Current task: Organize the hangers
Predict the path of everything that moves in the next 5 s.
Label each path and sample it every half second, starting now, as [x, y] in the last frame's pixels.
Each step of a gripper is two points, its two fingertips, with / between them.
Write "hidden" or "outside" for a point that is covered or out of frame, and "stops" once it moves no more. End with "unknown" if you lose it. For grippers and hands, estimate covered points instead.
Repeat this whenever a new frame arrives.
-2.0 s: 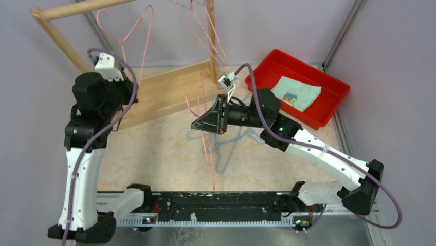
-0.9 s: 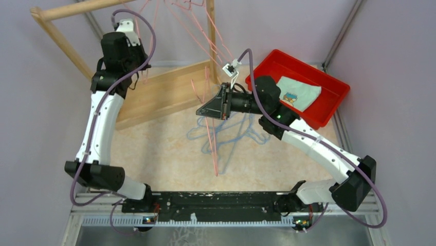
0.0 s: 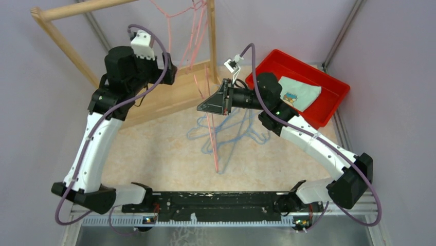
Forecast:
pink hanger: [183, 31] [172, 45] [171, 28] [170, 29] [161, 34] stops
pink hanger: [209, 113] [209, 113] [210, 112] [211, 110] [208, 107] [197, 99] [195, 97] [197, 97] [185, 76] [152, 58] [125, 52]
pink hanger: [196, 33] [202, 43] [202, 33] [202, 33] [200, 33] [201, 33] [211, 31] [205, 29] [200, 31] [196, 33] [195, 33]
pink hanger: [201, 33] [207, 43] [208, 33] [207, 33] [209, 32] [209, 32] [220, 30] [214, 30] [208, 32] [204, 33] [203, 33]
robot's left gripper: [154, 64]/[177, 68] [144, 85]/[167, 89] [157, 75]/[178, 79] [162, 73]/[182, 79] [173, 113]/[186, 122] [181, 121]/[193, 127] [189, 128]/[190, 129] [183, 131]/[183, 131] [178, 124]/[178, 124] [151, 100]/[151, 100] [135, 100]/[135, 100]
robot's right gripper: [197, 106]/[198, 106] [197, 106]/[197, 106] [198, 105]/[199, 105] [200, 104]/[200, 104] [199, 94]/[200, 94] [185, 87]/[185, 87] [181, 88]/[182, 88] [214, 91]/[227, 91] [232, 92]/[247, 93] stops

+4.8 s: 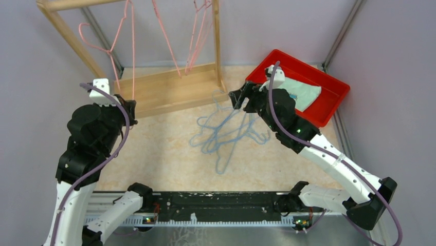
pink hanger: [165, 34] [158, 35] [160, 33] [167, 31] [185, 31] [198, 31] [201, 31] [202, 31] [200, 31] stops
pink hanger: [119, 49] [137, 50] [147, 33] [159, 29] [177, 29] [190, 30] [190, 31] [187, 33] [193, 31] stops
pink hanger: [195, 33] [195, 33] [197, 33] [198, 33] [200, 33] [202, 32] [204, 31] stops
pink hanger: [202, 33] [204, 32] [206, 32] [208, 32] [209, 32] [207, 31] [208, 31] [212, 31] stops
robot's left gripper: [135, 101]/[135, 101] [145, 92]/[145, 92] [147, 61]/[147, 61] [159, 57]/[159, 57] [176, 58]/[176, 58] [194, 57]/[194, 57] [188, 58]/[196, 58] [173, 46]/[192, 49] [167, 60]/[186, 65] [173, 111]/[188, 115] [188, 110]/[200, 116]
robot's right gripper: [231, 92]/[247, 92] [235, 89]/[251, 90] [238, 85]/[255, 86] [240, 82]/[257, 83] [241, 81]/[257, 83] [242, 81]/[259, 84] [243, 82]/[260, 84] [240, 83]/[258, 86] [241, 92]/[259, 95] [240, 113]/[250, 117] [231, 100]/[240, 106]

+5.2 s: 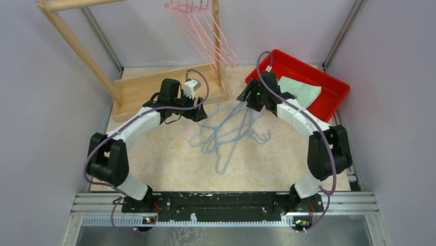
pink hanger: [196, 31] [199, 31] [198, 31] [194, 33] [202, 31] [198, 33] [192, 33] [188, 34] stops
pink hanger: [189, 31] [192, 31] [192, 31] [189, 33] [179, 34] [171, 37] [172, 36] [174, 36] [177, 35] stops
pink hanger: [206, 31] [204, 31] [203, 31] [202, 32] [209, 31] [203, 33] [200, 33] [196, 33] stops
pink hanger: [215, 30] [215, 29] [214, 30] [213, 31] [215, 31] [211, 32] [207, 32] [203, 31] stops
blue hanger: [215, 124] [215, 124] [215, 124] [215, 123] [183, 106] [170, 108] [163, 114] [154, 122] [137, 119] [127, 87] [119, 43]
robot's left gripper: [197, 111]/[207, 117] [206, 109]/[215, 115] [211, 116]/[216, 120] [211, 120]/[211, 120] [178, 98]/[178, 98] [160, 101]/[160, 101] [166, 116]/[166, 116] [157, 125]/[157, 125] [131, 119]/[131, 119] [115, 83]/[115, 83] [103, 33]/[103, 33]
robot's right gripper: [238, 98]/[247, 104] [256, 98]/[265, 105] [260, 98]/[268, 105] [261, 99]/[270, 106] [261, 104]/[269, 111] stops

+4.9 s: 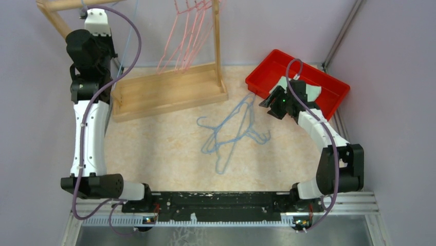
pink hanger: [185, 34] [188, 34] [188, 34] [187, 34] [194, 33] [201, 33] [211, 31] [214, 33] [203, 33] [197, 33] [200, 34]
pink hanger: [177, 35] [181, 35] [181, 35] [179, 34] [190, 33] [199, 33] [208, 31] [212, 33] [201, 33] [194, 33] [198, 34]
pink hanger: [195, 33] [195, 33] [195, 33] [195, 33] [199, 33] [203, 33] [214, 31] [217, 32] [205, 32] stops
pink hanger: [202, 31] [203, 31] [203, 32] [202, 32] [203, 32] [206, 32] [217, 30] [219, 31] [208, 32] stops
blue hanger: [119, 45] [118, 33] [133, 31] [157, 30] [178, 30] [190, 30] [199, 33] [196, 34] [190, 33] stops
robot's left gripper: [103, 37]/[103, 37] [116, 26]/[116, 26] [131, 27]/[131, 27] [165, 28]/[165, 28] [184, 26]/[184, 26] [197, 26]/[197, 26] [200, 50]/[210, 55] [189, 43]/[206, 51] [181, 43]/[200, 53] [173, 80]/[190, 88] [183, 108]/[196, 115]
robot's right gripper: [261, 104]/[268, 111] [261, 103]/[269, 109] [262, 102]/[269, 109] [262, 102]/[269, 109] [263, 102]/[271, 109] [263, 102]/[271, 109] [263, 102]/[271, 109] [262, 104]/[270, 111] [263, 106]/[271, 113] [253, 114]/[261, 117] [241, 120]/[248, 122]

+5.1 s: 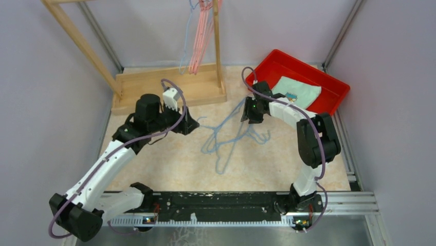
pink hanger: [201, 34] [203, 34] [208, 34] [209, 34] stops
pink hanger: [199, 34] [201, 34] [206, 34] [207, 34] stops
pink hanger: [203, 33] [205, 33] [210, 33] [211, 33] stops
pink hanger: [206, 33] [207, 33] [212, 33] [213, 33] stops
blue hanger: [189, 34] [193, 35] [197, 35] [200, 33] stops
blue hanger: [225, 134] [225, 134] [225, 134] [225, 134] [224, 135] [207, 124] [189, 113] [169, 90] [146, 44] [139, 31] [146, 29]
robot's left gripper: [188, 120]/[200, 125] [206, 144]/[217, 146] [211, 143]/[221, 142] [212, 140]/[218, 140] [215, 139]/[215, 139] [204, 142]/[204, 142] [184, 130]/[184, 130] [156, 97]/[156, 97] [133, 52]/[133, 52] [124, 34]/[124, 34] [134, 32]/[134, 32]
robot's right gripper: [242, 121]/[249, 122] [243, 122]/[250, 123] [245, 125]/[252, 127] [248, 129]/[255, 131] [250, 132]/[257, 134] [248, 130]/[255, 133] [248, 122]/[254, 124] [248, 123]/[254, 125] [248, 122]/[254, 124] [248, 117]/[254, 119] [248, 116]/[254, 118]

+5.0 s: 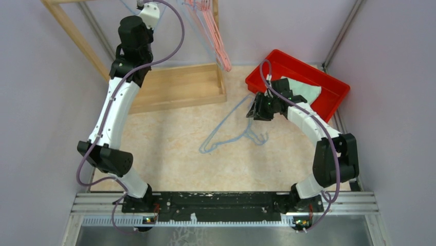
blue hanger: [145, 29] [152, 29] [147, 32] [143, 36] [141, 37] [143, 36] [145, 35] [143, 36] [146, 37] [147, 36] [151, 34]
blue hanger: [236, 128] [236, 128] [236, 128] [236, 128] [236, 128] [236, 128] [235, 127] [236, 124] [236, 120] [233, 113] [232, 113]
robot's left gripper: [133, 32]/[133, 32] [146, 31]/[146, 31] [139, 33]/[160, 38] [139, 43]/[164, 49] [167, 103]/[183, 108] [174, 122]/[188, 127] [189, 124]/[202, 132] [202, 129]/[214, 139] [221, 129]/[231, 142] [225, 131]/[236, 143] [225, 129]/[235, 137]
robot's right gripper: [248, 116]/[254, 118] [248, 117]/[254, 119] [247, 118]/[254, 120] [250, 118]/[257, 121] [254, 126]/[259, 128] [251, 121]/[256, 122] [249, 118]/[251, 118] [251, 116]/[251, 116] [245, 107]/[246, 107] [240, 97]/[240, 97] [236, 105]/[236, 105]

